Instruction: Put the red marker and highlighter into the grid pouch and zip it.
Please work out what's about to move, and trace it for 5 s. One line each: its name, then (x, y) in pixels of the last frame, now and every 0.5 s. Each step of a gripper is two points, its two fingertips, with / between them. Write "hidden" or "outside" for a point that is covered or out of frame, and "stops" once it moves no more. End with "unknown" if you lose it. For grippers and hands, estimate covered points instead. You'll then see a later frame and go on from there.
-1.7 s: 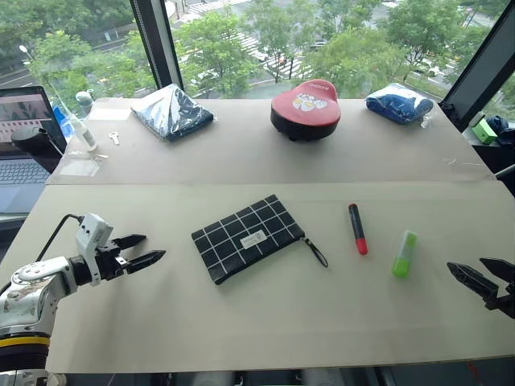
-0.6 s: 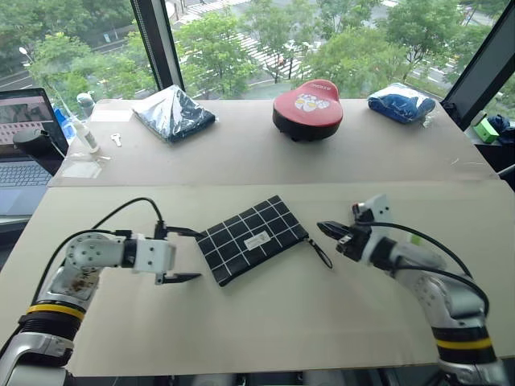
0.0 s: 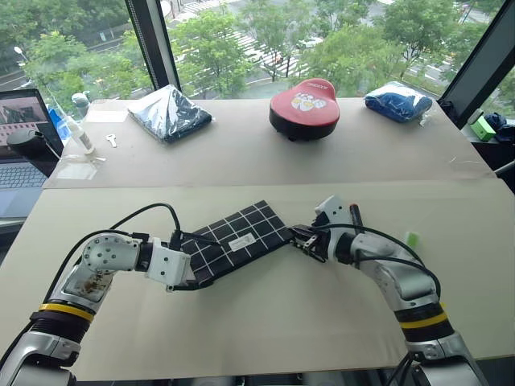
black grid pouch: (237, 242) (238, 241) (239, 240) (240, 239) (240, 239) (240, 240) (245, 227) (253, 207) (255, 204) stops
left gripper: (220, 244)/(214, 282) (223, 242)/(217, 280) (226, 240)/(220, 278) (230, 239)/(225, 275) (230, 249)/(232, 272) (230, 260)/(238, 268) (238, 247)/(245, 252) (252, 223)/(255, 226) (257, 220)/(259, 223) stops
right gripper: (287, 228)/(291, 227) (284, 230)/(287, 228) (280, 231)/(284, 229) (278, 232)/(282, 230) (278, 232)/(282, 230) (278, 232)/(282, 230) (289, 227)/(298, 224) (308, 220)/(326, 214) (299, 210)/(318, 203) (296, 203)/(308, 200) (286, 207)/(291, 205)

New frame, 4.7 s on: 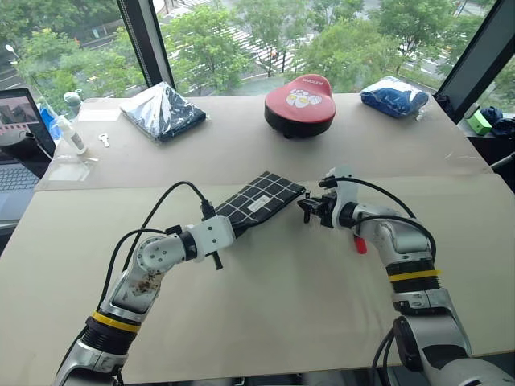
black grid pouch: (254, 204) (256, 201) (258, 199) (264, 197) (269, 200) (280, 207) (284, 208) (282, 206) (280, 206) stops
green highlighter: hidden hidden hidden (405, 254) (405, 254) (405, 254) (407, 254) (405, 237) (360, 215) (351, 209) (342, 212)
left gripper: (258, 222)/(260, 224) (258, 218)/(260, 221) (258, 214)/(260, 217) (261, 211)/(262, 214) (262, 213)/(264, 217) (268, 222)/(270, 225) (271, 220)/(272, 224) (267, 217)/(269, 220) stops
right gripper: (297, 202)/(303, 199) (278, 211)/(283, 208) (259, 220)/(263, 217) (251, 227)/(255, 224) (356, 217)/(371, 213) (393, 237)/(408, 238) (395, 249)/(403, 250) (395, 237)/(402, 238) (356, 222)/(363, 211) (349, 218)/(357, 204) (340, 220)/(348, 207)

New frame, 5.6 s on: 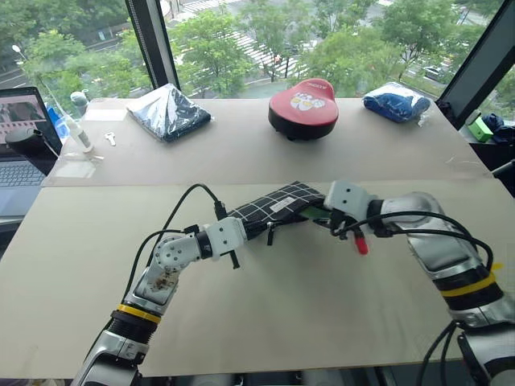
red and black marker: (358, 229) (358, 229) (358, 229) (358, 229) (358, 229) (364, 230) (368, 230) (372, 230) (372, 230) (368, 230) (363, 224)
right gripper: (313, 220)/(317, 207) (278, 224)/(284, 211) (308, 204)/(314, 173) (353, 207)/(371, 198) (363, 217)/(383, 211) (352, 203)/(372, 198) (352, 202)/(373, 196) (356, 199)/(377, 194) (360, 210)/(378, 206) (358, 224)/(372, 221) (358, 225)/(365, 221)

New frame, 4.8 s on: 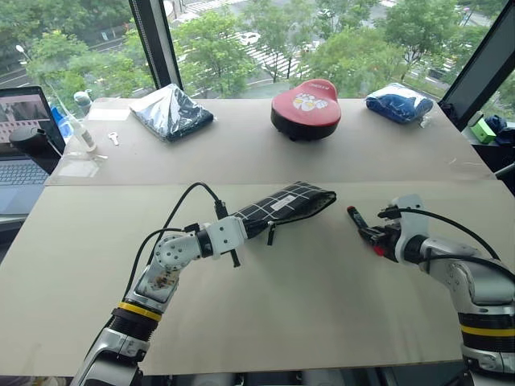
black grid pouch: (282, 207) (282, 205) (283, 204) (283, 204) (282, 205) (281, 204) (280, 202) (279, 199) (278, 199) (278, 198) (286, 203)
red and black marker: (365, 231) (359, 213) (349, 210) (327, 210) hidden hidden hidden hidden hidden hidden hidden
left gripper: (268, 221)/(270, 224) (268, 219)/(270, 223) (268, 219)/(270, 222) (268, 219)/(270, 222) (267, 220)/(269, 223) (266, 218)/(268, 221) (264, 213)/(266, 217) (262, 210)/(264, 213) (262, 210)/(264, 213) (262, 208)/(264, 211) (268, 211)/(270, 214)
right gripper: (358, 230)/(366, 228) (357, 218)/(364, 210) (350, 216)/(355, 205) (319, 213)/(323, 206) (290, 217)/(300, 204) (283, 224)/(298, 208) (286, 228)/(301, 216) (282, 226)/(297, 216) (257, 226)/(270, 215) (264, 218)/(267, 215) (326, 212)/(330, 209)

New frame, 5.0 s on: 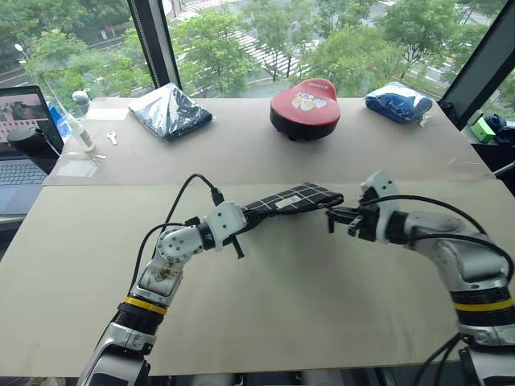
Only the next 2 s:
black grid pouch: (286, 203) (286, 203) (294, 216) (302, 224) (289, 231)
left gripper: (268, 211)/(270, 214) (268, 211)/(270, 214) (269, 222)/(270, 227) (276, 227)/(278, 242) (224, 242)/(229, 270)
right gripper: (326, 212)/(330, 209) (344, 205)/(350, 201) (373, 229)/(381, 221) (370, 248)/(379, 238) (373, 237)/(381, 229)

